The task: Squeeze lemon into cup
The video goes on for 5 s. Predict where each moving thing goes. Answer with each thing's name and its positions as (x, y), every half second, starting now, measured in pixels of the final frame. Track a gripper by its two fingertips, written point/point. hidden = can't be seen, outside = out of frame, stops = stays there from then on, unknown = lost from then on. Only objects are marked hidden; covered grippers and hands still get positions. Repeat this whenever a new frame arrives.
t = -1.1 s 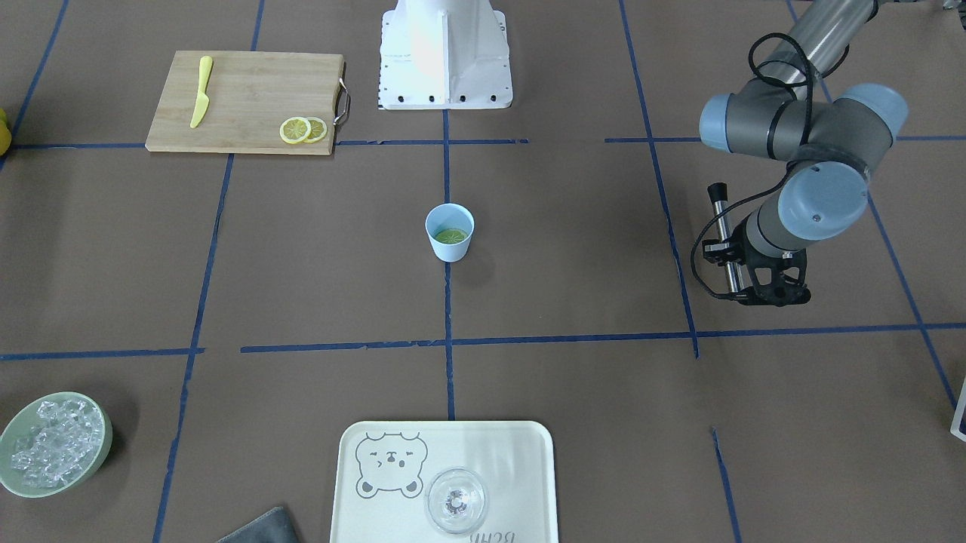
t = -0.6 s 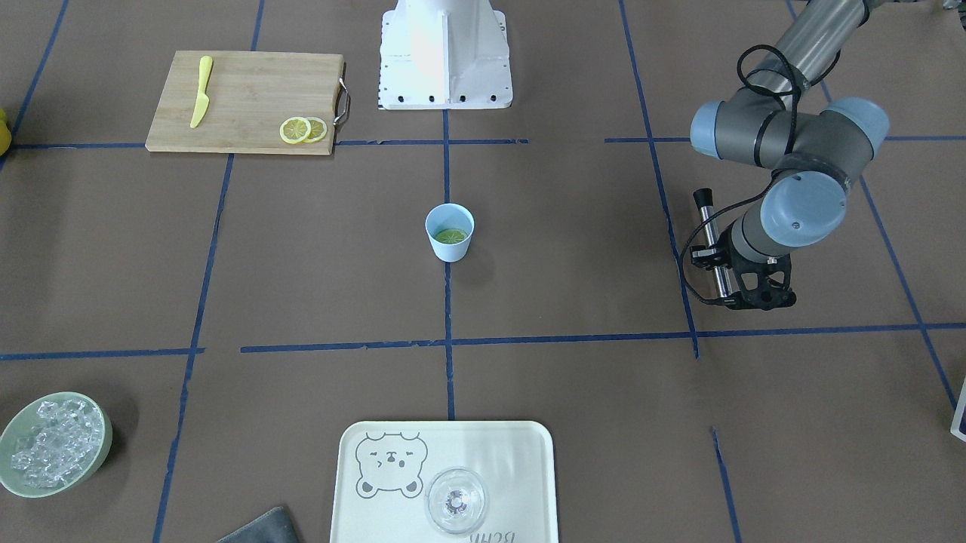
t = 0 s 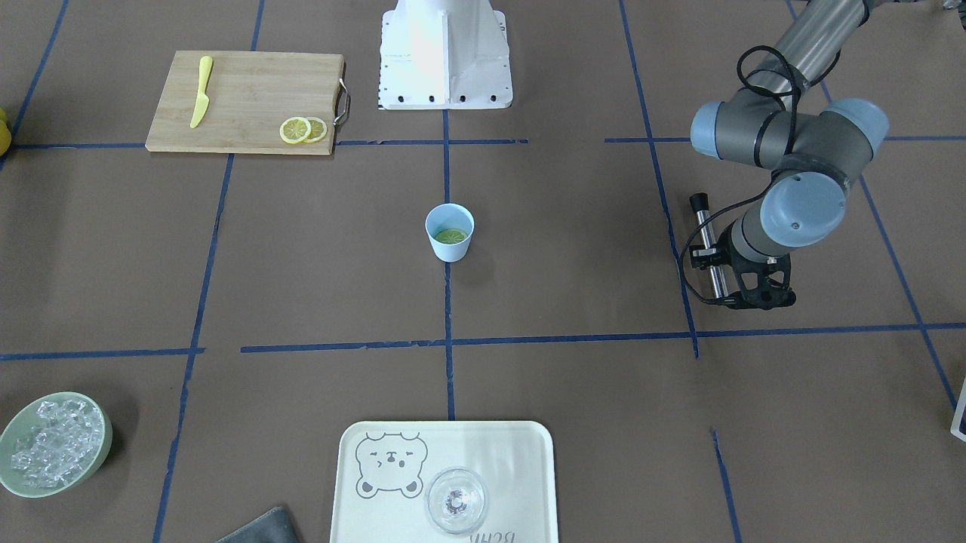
robot's left gripper: (726, 263)/(706, 264) (749, 262)/(696, 264) (853, 281)/(791, 282) outside/(944, 259) outside outside outside outside stops

